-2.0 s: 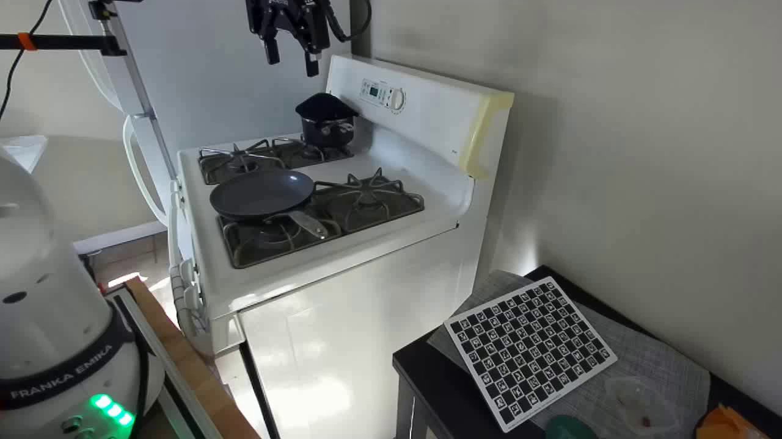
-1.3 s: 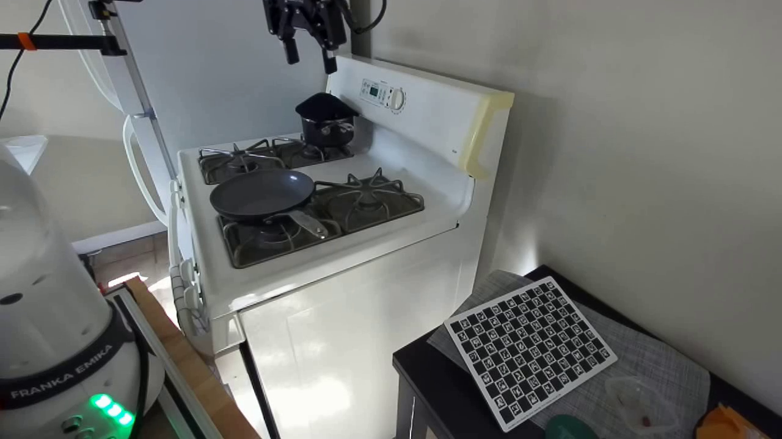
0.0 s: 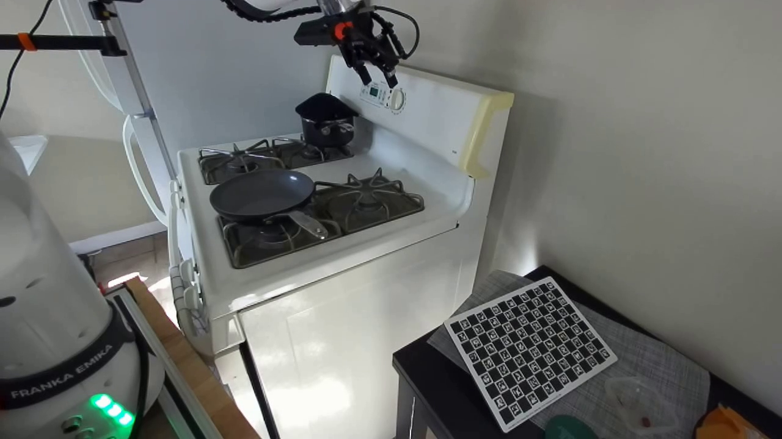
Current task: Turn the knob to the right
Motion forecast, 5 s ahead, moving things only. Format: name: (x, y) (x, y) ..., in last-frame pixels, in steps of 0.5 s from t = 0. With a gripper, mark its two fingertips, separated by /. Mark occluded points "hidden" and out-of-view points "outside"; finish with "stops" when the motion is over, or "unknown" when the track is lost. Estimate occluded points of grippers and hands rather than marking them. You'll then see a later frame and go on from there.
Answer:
gripper: (394, 86)/(369, 85) (395, 85)/(371, 84) (395, 85)/(371, 84) (402, 84)/(378, 85) (401, 85)/(379, 86) (395, 95)/(375, 94) (400, 98)/(380, 97) (399, 99)/(385, 98) (397, 99)/(390, 99) stops

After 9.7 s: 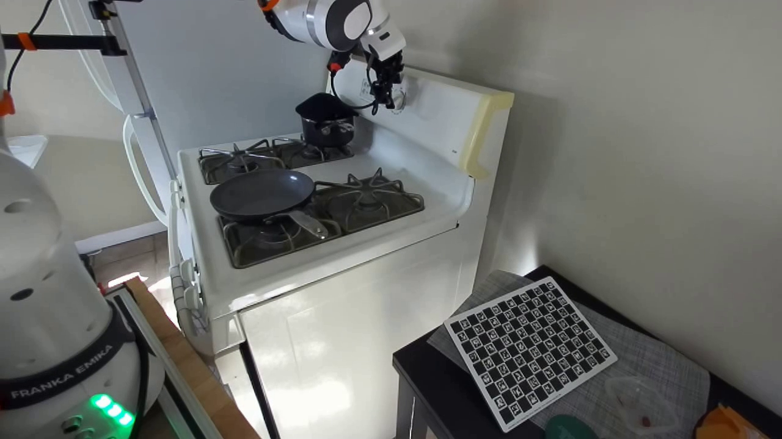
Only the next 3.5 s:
gripper: (392, 109)/(398, 88) (393, 103)/(394, 80) (386, 95)/(381, 78) (396, 81)/(382, 73) (396, 70)/(379, 65) (395, 61)/(377, 58) stops

